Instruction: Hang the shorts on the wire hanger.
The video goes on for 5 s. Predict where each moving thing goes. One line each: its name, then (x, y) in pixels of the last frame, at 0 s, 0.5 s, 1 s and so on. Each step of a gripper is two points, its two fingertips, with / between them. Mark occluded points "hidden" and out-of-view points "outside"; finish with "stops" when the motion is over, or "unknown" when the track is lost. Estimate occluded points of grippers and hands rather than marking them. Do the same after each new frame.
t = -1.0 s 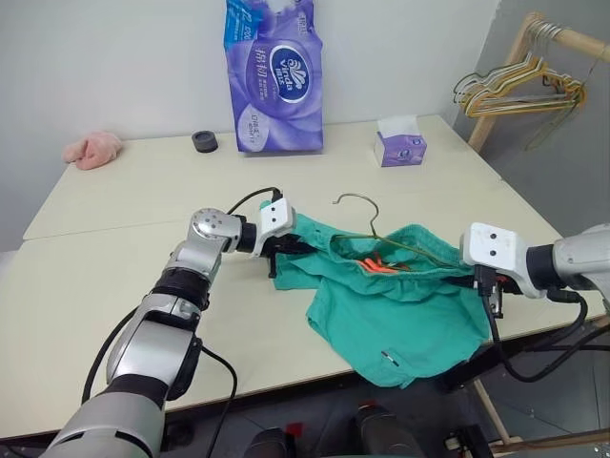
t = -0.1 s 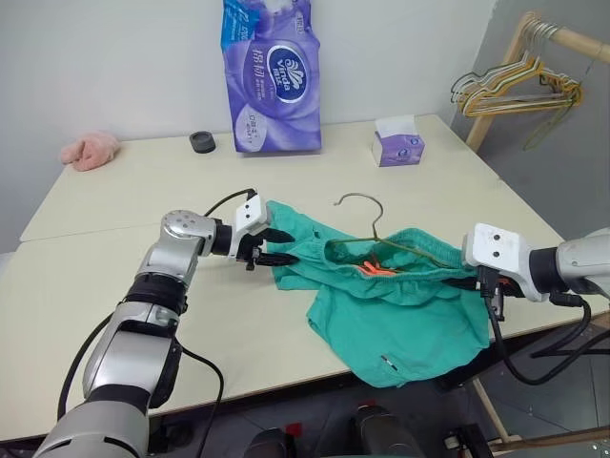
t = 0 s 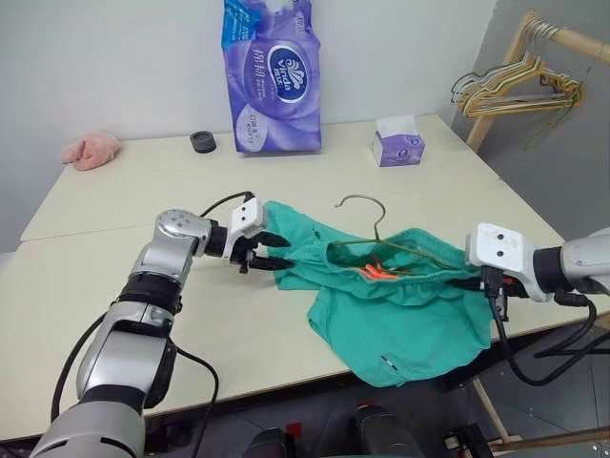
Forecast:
teal shorts: (388, 291) (389, 291) (390, 291) (392, 291) (392, 292) (392, 286) (416, 279) (491, 274) (560, 277) (580, 295) (587, 305)
olive wire hanger: (386, 244) (387, 242) (388, 236) (390, 228) (390, 223) (403, 211) (461, 189) hidden hidden hidden hidden
left gripper: (291, 244)/(295, 264) (299, 251)/(304, 267) (299, 252)/(303, 264) (297, 252)/(299, 259) (295, 242)/(296, 250) (283, 214)/(290, 235) (335, 205)/(343, 233) (424, 183)/(435, 218) (494, 157)/(510, 199) (537, 143)/(554, 190) (562, 145)/(578, 196)
right gripper: (445, 279)/(445, 282) (445, 279)/(445, 282) (446, 276)/(446, 280) (446, 272)/(446, 276) (445, 270)/(445, 274) (449, 268)/(449, 272) (482, 267)/(482, 271) outside outside outside outside

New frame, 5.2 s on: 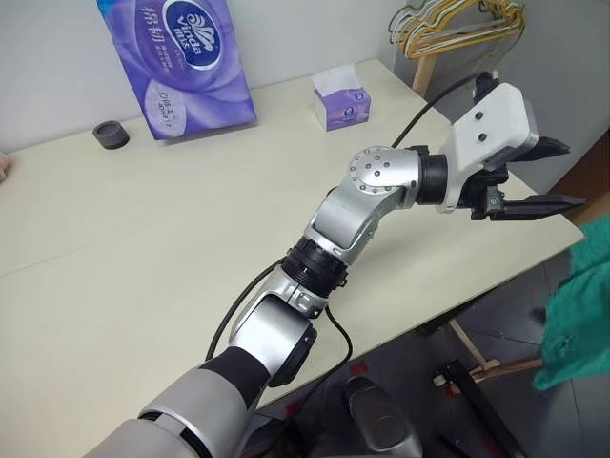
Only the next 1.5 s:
teal shorts: (590, 305) (588, 318) (575, 315) (543, 383)
left gripper: (571, 149)/(586, 201) (551, 150)/(565, 200) (427, 159)/(447, 192) (267, 194)/(300, 202)

